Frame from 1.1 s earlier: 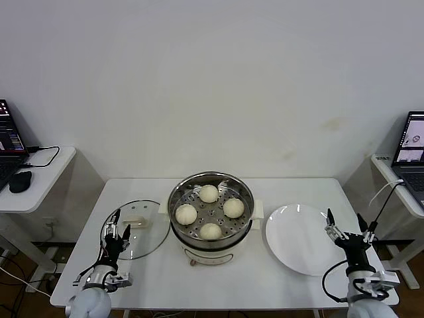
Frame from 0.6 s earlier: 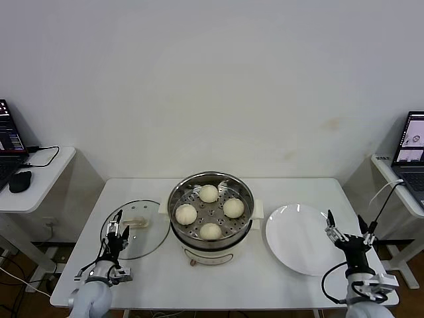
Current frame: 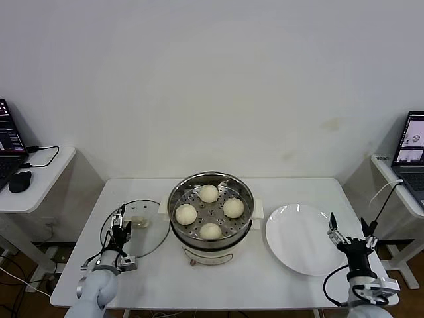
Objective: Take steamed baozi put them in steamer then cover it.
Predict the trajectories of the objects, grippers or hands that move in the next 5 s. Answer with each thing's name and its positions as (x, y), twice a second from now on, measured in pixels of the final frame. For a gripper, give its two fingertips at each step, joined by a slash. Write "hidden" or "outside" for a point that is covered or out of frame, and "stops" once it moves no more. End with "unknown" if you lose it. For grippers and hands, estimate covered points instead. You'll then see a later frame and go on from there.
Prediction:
glass lid with cream handle: (135, 229) (135, 229) (135, 229) (132, 229) (126, 227) (107, 217) (93, 204) (128, 201) (164, 199) (193, 199) (213, 201)
robot's left gripper: (124, 203)/(131, 219) (124, 198)/(131, 214) (124, 200)/(130, 213) (127, 208)/(128, 211) (121, 207)/(122, 208) (99, 196)/(100, 198) (76, 178)/(77, 179) (103, 168)/(105, 169) (149, 173)/(150, 175) (185, 171)/(186, 173) (205, 173)/(205, 175)
robot's right gripper: (361, 218)/(333, 212) (363, 220)/(334, 214) (364, 221)/(335, 215) (365, 222)/(336, 215) (364, 219)/(336, 212) (366, 213)/(338, 206) (366, 213)/(337, 206) (367, 217)/(339, 209) (370, 225)/(341, 216) (370, 234)/(340, 224) (369, 235)/(340, 225)

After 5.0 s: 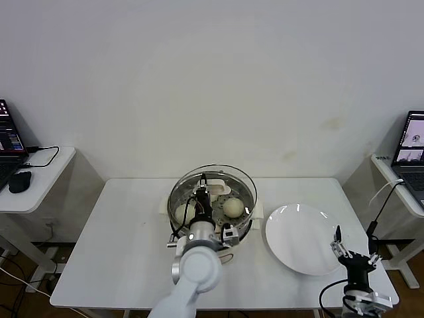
robot's left gripper: (205, 173)/(205, 175) (206, 175)/(206, 177) (202, 177)/(203, 179) (207, 179)/(207, 181) (206, 180)/(206, 182) (206, 180)/(207, 182) (205, 178)/(206, 183) (206, 176)/(210, 192) (205, 178)/(211, 199) (178, 171)/(191, 191) (132, 190)/(160, 204)
robot's right gripper: (369, 235)/(340, 225) (370, 236)/(341, 225) (370, 235)/(341, 225) (368, 236)/(339, 226) (371, 236)/(341, 226) (372, 235)/(342, 225) (372, 235)/(342, 225) (373, 235)/(343, 225) (372, 236)/(342, 226) (357, 235)/(328, 228) (328, 235)/(301, 233)

